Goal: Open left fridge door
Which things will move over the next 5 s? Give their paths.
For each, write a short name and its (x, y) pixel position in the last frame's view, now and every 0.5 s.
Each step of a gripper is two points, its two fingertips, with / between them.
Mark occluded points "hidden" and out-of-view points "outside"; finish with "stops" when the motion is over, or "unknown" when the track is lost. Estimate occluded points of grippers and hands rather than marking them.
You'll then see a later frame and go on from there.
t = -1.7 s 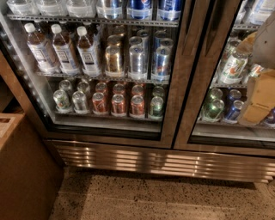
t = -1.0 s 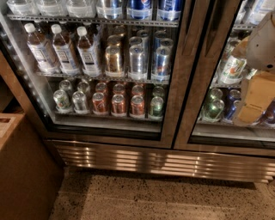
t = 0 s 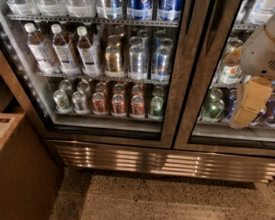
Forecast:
robot gripper with yellow fingers: (224, 61)/(232, 125) (223, 63)/(240, 124) (221, 63)/(246, 122) (220, 63)/(248, 121) (219, 62)/(248, 119) (214, 59)/(248, 115) (216, 54)/(246, 110) (223, 45)/(252, 107) (228, 35)/(257, 103) (228, 31)/(257, 101) (226, 30)/(255, 98)

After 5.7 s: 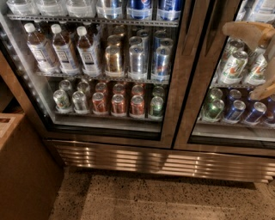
steel-framed glass fridge door: (103, 67) (103, 67) (103, 67) (103, 67) (103, 67) (103, 67) (103, 67) (103, 67) (103, 67) (103, 67) (125, 66)
robot gripper with yellow fingers: (224, 29)/(252, 95) (217, 26)/(242, 94) (211, 24)/(231, 92) (215, 23)/(229, 92) (220, 23)/(227, 92) (217, 21)/(223, 91) (213, 19)/(219, 90) (209, 19)/(215, 89) (205, 28)/(211, 93) (204, 20)/(208, 83) (213, 19)/(210, 79)

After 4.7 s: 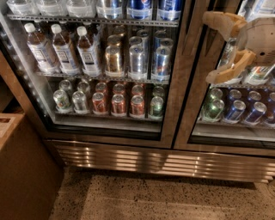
steel-framed glass fridge door: (103, 67) (125, 66) (126, 66) (126, 66) (126, 66) (127, 68) (128, 69) (127, 68) (122, 70) (114, 73) (111, 74)
robot gripper with yellow fingers: (204, 18)/(208, 79) (213, 19)/(210, 79) (213, 19)/(207, 69) (213, 21)/(205, 54) (213, 23)/(209, 40) (213, 29)/(211, 39) (211, 34)/(210, 41) (207, 34)/(210, 41) (208, 40)/(209, 44) stops

